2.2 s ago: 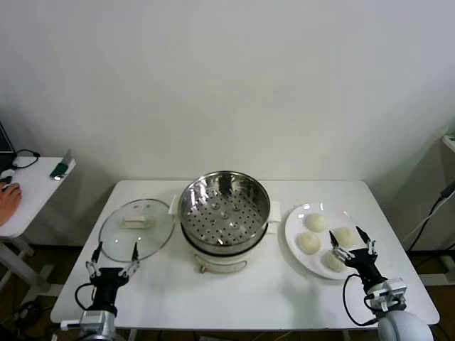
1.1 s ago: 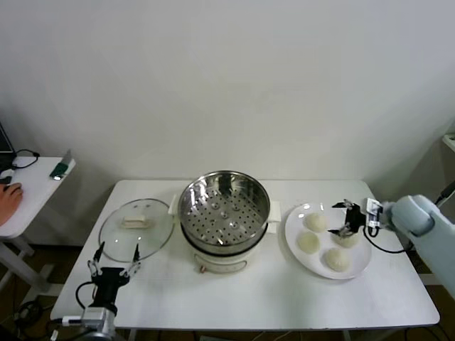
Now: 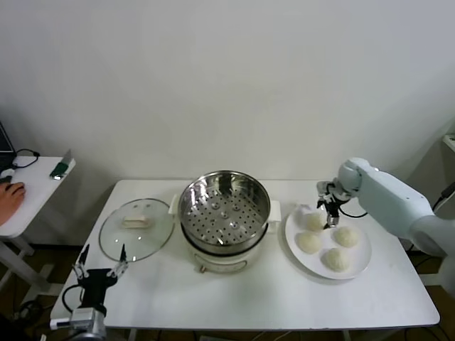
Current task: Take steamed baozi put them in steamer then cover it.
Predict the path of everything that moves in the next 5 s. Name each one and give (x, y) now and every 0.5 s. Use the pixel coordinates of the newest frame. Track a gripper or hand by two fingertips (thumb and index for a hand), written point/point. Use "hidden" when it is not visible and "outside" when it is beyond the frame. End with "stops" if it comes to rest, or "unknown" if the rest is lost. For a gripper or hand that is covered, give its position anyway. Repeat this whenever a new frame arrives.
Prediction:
white baozi: (316, 222) (314, 222) (312, 213) (310, 200) (276, 188) (242, 177) (232, 184) (228, 195) stops
robot's left gripper: (87, 244)/(122, 243) (83, 246)/(118, 245) (81, 249)/(116, 247) (84, 250)/(118, 248) (88, 252)/(123, 250) (80, 254)/(116, 252) (73, 257)/(110, 255) (71, 261)/(108, 258) (71, 259)/(108, 257) (79, 257)/(116, 256) (87, 254)/(123, 254)
robot's right gripper: (318, 210)/(324, 231) (315, 212)/(321, 232) (315, 213)/(321, 229) (304, 183)/(314, 199) (263, 153)/(281, 166) (228, 173)/(248, 178) (219, 193)/(240, 195) (216, 195)/(241, 197) (228, 173)/(253, 182) (288, 173)/(302, 196) (317, 215)/(324, 239)

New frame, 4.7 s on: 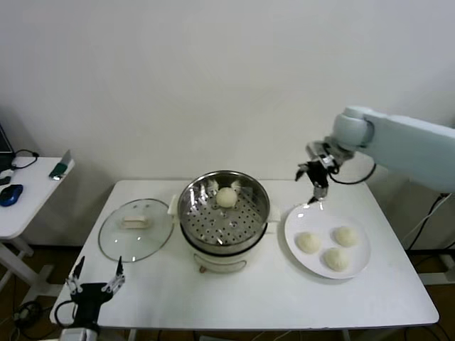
white baozi: (309, 242) (309, 242) (309, 242) (308, 242) (308, 235) (299, 195) (269, 178) (228, 190) (203, 207) (205, 216) (207, 217)
robot's left gripper: (83, 255)/(119, 255) (88, 255)/(124, 254) (89, 258)/(124, 257) (91, 258)/(126, 257) (92, 257)/(127, 257) (97, 257)/(132, 257) (103, 257)/(138, 258) (107, 254)/(142, 256) (104, 258)/(139, 259) (102, 260)/(137, 261) (102, 261)/(136, 262)
robot's right gripper: (306, 192)/(315, 216) (319, 223)/(325, 247) (312, 231)/(317, 253) (310, 233)/(315, 254) (311, 229)/(314, 248) (304, 179)/(306, 197) (254, 149)/(256, 168) (214, 175)/(217, 195) (207, 201)/(210, 221) (209, 203)/(213, 226) (226, 187)/(232, 211)

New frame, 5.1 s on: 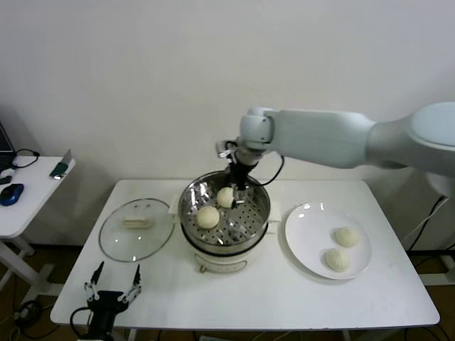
white baozi: (337, 259) (337, 259) (337, 259) (337, 259) (337, 259) (334, 253) (323, 228) (297, 185) (248, 198) (230, 229) (230, 231)
blue computer mouse: (11, 194) (11, 194) (11, 194) (11, 194) (11, 194) (11, 194) (12, 193) (14, 192) (21, 188) stops
robot's left gripper: (102, 261)/(137, 263) (103, 263)/(138, 265) (97, 269)/(133, 271) (96, 273)/(132, 274) (96, 274)/(131, 276) (96, 275)/(131, 276) (99, 275)/(134, 276) (101, 273)/(136, 275) (101, 268)/(136, 270) stops
robot's right gripper: (236, 182)/(243, 206) (302, 198)/(310, 223) (338, 233)/(347, 259) (339, 246)/(348, 271) (335, 249)/(344, 272) (336, 249)/(344, 268) (323, 216)/(336, 233) (284, 180)/(305, 191) (237, 201)/(259, 203) (222, 231)/(244, 229) (220, 235)/(248, 232)

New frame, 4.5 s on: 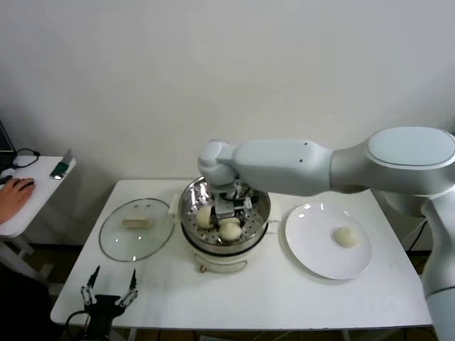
white baozi: (346, 237) (346, 237) (346, 237) (346, 237) (346, 237) (346, 237) (346, 237) (329, 217) (312, 197) (296, 177) (278, 188)
blue computer mouse: (22, 188) (20, 189) (18, 189) (16, 189) (16, 189) (15, 190) stops
human hand: (4, 188)/(20, 178) (3, 188)/(17, 179) (1, 188)/(13, 180) (0, 187)/(12, 180) (0, 187)/(11, 180) (0, 188)/(10, 180) (0, 188)/(10, 181) outside outside outside outside
robot's left gripper: (99, 266)/(133, 268) (101, 266)/(135, 269) (103, 267)/(137, 269) (104, 268)/(138, 271) (102, 264)/(137, 267) (97, 265)/(133, 267) (98, 266)/(133, 268) (98, 268)/(133, 269) (100, 269)/(135, 270) (110, 268)/(144, 270) (112, 266)/(147, 268)
robot's right gripper: (222, 231)/(244, 229) (220, 235)/(248, 232) (222, 210)/(250, 212) (267, 174)/(285, 195) (327, 199)/(336, 223) (349, 220)/(357, 243) (346, 225)/(354, 248) (346, 227)/(352, 247) (338, 213)/(342, 231) (296, 170)/(299, 188) (255, 173)/(258, 192)

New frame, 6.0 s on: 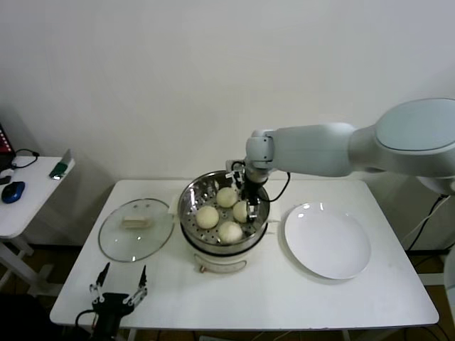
robot's left gripper: (108, 262)/(143, 264) (109, 258)/(144, 261) (107, 254)/(142, 257) (105, 246)/(140, 250) (98, 238)/(133, 245) (101, 228)/(126, 243) (118, 219)/(130, 236) (129, 209)/(135, 226) (131, 204)/(136, 221) (133, 197)/(138, 213) (136, 201)/(138, 209)
robot's right gripper: (246, 199)/(251, 221) (248, 189)/(252, 212) (253, 158)/(251, 183) (276, 145)/(263, 167) (300, 150)/(280, 166) (333, 172)/(309, 179) (358, 199)/(332, 202) (371, 211)/(345, 213) (375, 216)/(348, 217) (372, 220)/(345, 222) (370, 221)/(344, 223)

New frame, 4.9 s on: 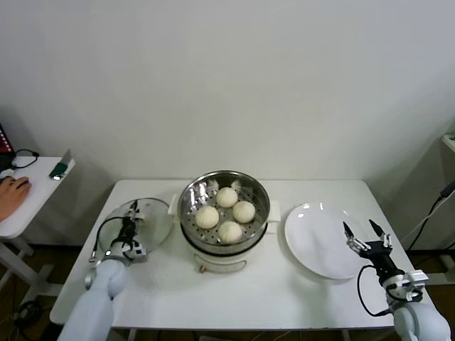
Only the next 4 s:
glass lid with white handle: (136, 229) (128, 225) (114, 214) (121, 205) (161, 201) (201, 197) (225, 206) stops
robot's left gripper: (135, 200)/(138, 210) (132, 202)/(132, 204) (116, 193)/(117, 194) (106, 171)/(107, 173) (151, 164)/(152, 166) (199, 167)/(199, 169) (226, 174)/(227, 176) (226, 177)/(226, 179) (227, 179)/(227, 181)
robot's right gripper: (370, 221)/(344, 223) (370, 221)/(343, 223) (373, 219)/(346, 221) (369, 217)/(342, 220) (365, 217)/(339, 221) (371, 222)/(345, 225) (376, 225)/(350, 227) stops

